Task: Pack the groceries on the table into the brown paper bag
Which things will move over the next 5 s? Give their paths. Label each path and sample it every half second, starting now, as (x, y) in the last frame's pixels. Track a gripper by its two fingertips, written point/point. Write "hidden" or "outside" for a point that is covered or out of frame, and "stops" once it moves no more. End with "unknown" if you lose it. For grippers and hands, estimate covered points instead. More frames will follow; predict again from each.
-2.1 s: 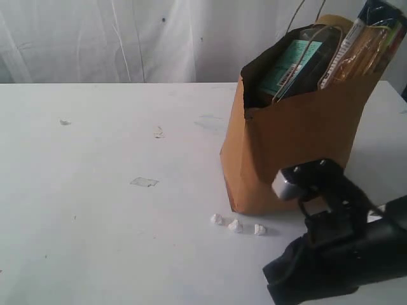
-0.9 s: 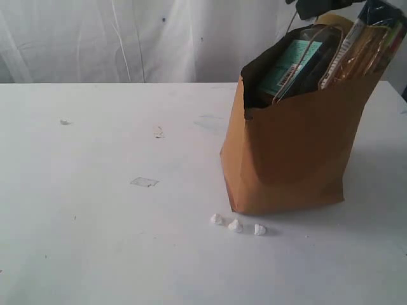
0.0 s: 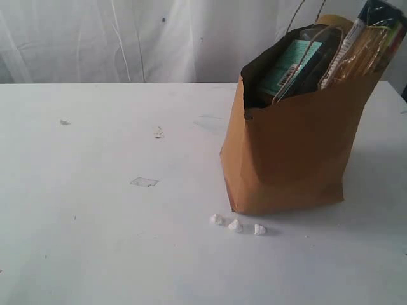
small white candy: (259, 229) (259, 229) (259, 229) (259, 229) (259, 229) hidden hidden hidden (302, 191) hidden (345, 219)
robot's right gripper: outside (366, 152)/(366, 152) (323, 238)/(323, 238) (275, 260)/(298, 238) (244, 245)/(270, 229) (240, 233)/(267, 220) (248, 237)/(255, 235) (242, 234)/(247, 232) (298, 180)/(303, 176) (334, 245)/(339, 242) (336, 214)/(340, 211)

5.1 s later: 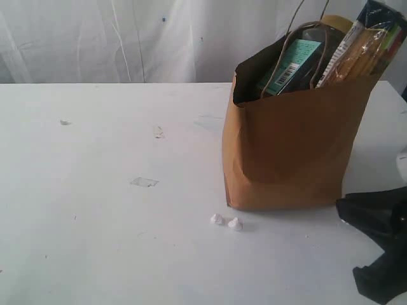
small white candy: (345, 219) hidden (343, 1) hidden hidden hidden hidden hidden hidden hidden hidden
robot's right gripper: (340, 209)/(343, 206) (348, 9)/(352, 10) outside (328, 5)/(332, 4) (298, 22)/(302, 21) (285, 25)/(305, 19) outside (303, 109)/(304, 109) (257, 234)/(264, 227) (212, 238)/(233, 224) (213, 244)/(218, 239)

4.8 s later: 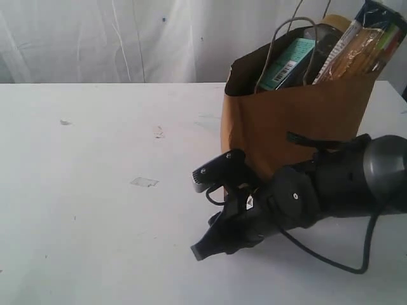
small white candy: hidden hidden (235, 224) (235, 224) hidden hidden hidden hidden (196, 266) (176, 292) hidden
robot's right gripper: (213, 241)/(230, 229) (211, 237)/(211, 237) (251, 254)/(252, 254) (212, 252)/(233, 241) (220, 236)/(243, 228) (223, 230)/(245, 223) (233, 223)/(234, 222) (230, 226)/(231, 226) (200, 264)/(200, 263) (219, 103)/(219, 103) (162, 278)/(165, 274)

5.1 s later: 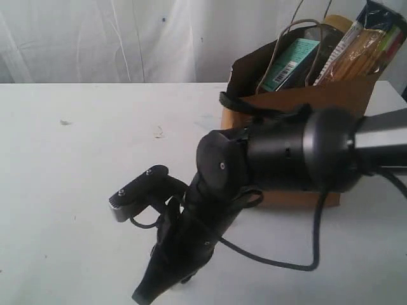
robot's left gripper: outside outside outside outside outside outside outside outside outside outside (118, 134)/(120, 134)
robot's right gripper: (160, 283)/(169, 271) (155, 291)/(171, 270) (161, 287)/(169, 277) (189, 101)/(200, 95) outside (299, 21)/(307, 21) (292, 41)/(312, 38) outside outside outside outside

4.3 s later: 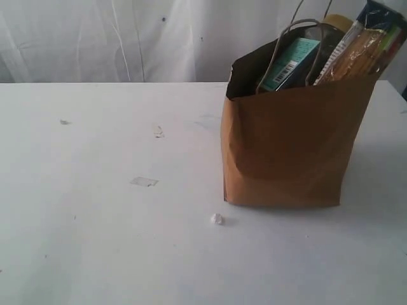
small white candy: (217, 219) (217, 219) (217, 219) (217, 219) hidden hidden hidden (255, 55) (264, 59) hidden hidden
robot's left gripper: outside (39, 66)/(41, 66) (135, 163)/(137, 165) (192, 163)/(210, 183) (207, 179)/(219, 203) (210, 184)/(216, 196) (218, 116)/(226, 125) (213, 12)/(222, 22) (234, 23)/(245, 35) outside/(245, 8) outside

